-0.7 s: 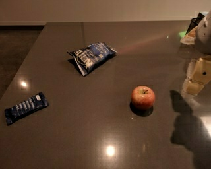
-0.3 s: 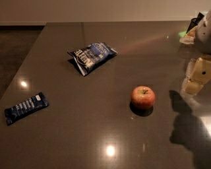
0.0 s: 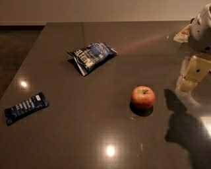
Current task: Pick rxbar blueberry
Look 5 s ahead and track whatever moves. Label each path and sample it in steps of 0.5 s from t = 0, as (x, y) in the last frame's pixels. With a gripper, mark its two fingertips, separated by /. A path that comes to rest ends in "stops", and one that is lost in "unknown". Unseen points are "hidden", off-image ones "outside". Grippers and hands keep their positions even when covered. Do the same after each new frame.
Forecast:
robot gripper: (180, 94)/(175, 40) (153, 89)/(144, 38) (126, 89)/(115, 40) (102, 93)/(90, 45) (84, 100)/(71, 53) (69, 107)/(55, 63) (56, 114)/(44, 71) (45, 118)/(34, 78) (38, 118)/(29, 87) (37, 114)/(30, 95) (35, 109)/(31, 98)

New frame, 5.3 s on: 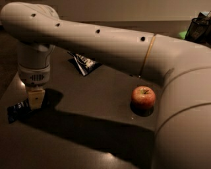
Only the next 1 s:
dark blue RXBAR snack bar: (29, 106) (31, 91) (32, 75)
robot gripper: (37, 108)/(33, 97) (40, 93)/(36, 82) (41, 78)/(36, 65)

